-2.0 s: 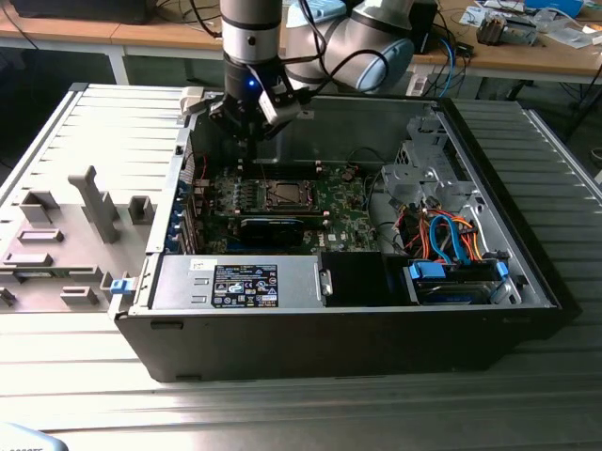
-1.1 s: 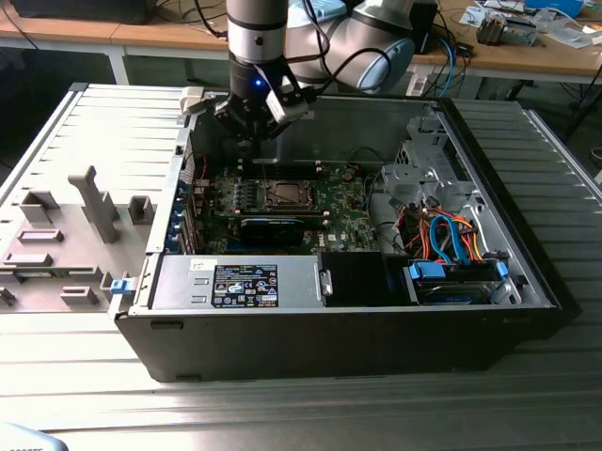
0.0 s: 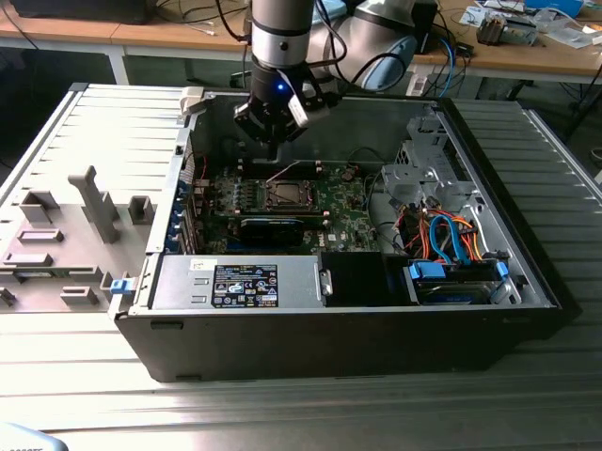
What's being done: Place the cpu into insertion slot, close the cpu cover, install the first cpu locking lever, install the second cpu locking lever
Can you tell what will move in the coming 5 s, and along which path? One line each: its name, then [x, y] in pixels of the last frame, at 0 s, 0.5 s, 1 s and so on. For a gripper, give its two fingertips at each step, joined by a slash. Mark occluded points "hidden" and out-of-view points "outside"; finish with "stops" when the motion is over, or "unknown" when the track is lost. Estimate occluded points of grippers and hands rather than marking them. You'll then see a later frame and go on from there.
gripper: [273, 160]/[272, 160] [276, 164]/[276, 164] [277, 167]/[277, 167] [277, 169]/[277, 169] [278, 172]/[278, 172] [290, 179]/[289, 179] [292, 179]/[292, 179] [296, 179]/[296, 179] stops

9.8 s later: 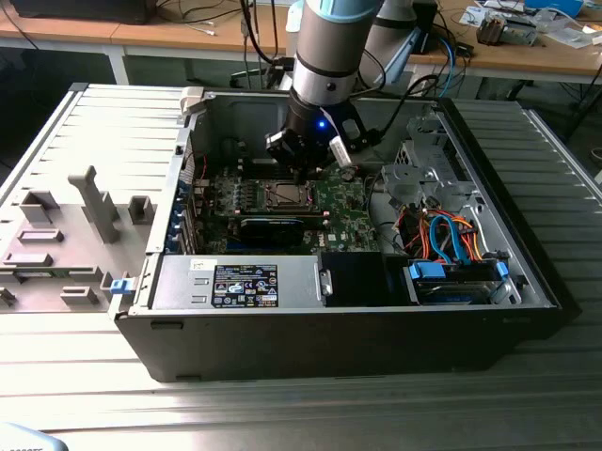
gripper: [301, 183]/[301, 183] [300, 191]/[300, 191] [289, 196]/[289, 196] [275, 199]/[274, 199] [268, 202]/[268, 202] [267, 206]/[266, 206] [265, 208]/[265, 208] [264, 210]/[264, 210] [264, 209]/[264, 209] [264, 207]/[264, 207] [264, 204]/[264, 204]

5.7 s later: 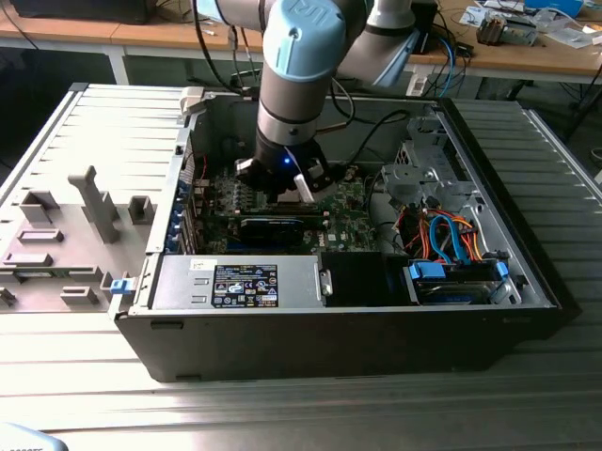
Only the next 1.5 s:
gripper: [274, 201]/[274, 201] [286, 198]/[286, 198] [289, 197]/[289, 197] [291, 199]/[291, 199]

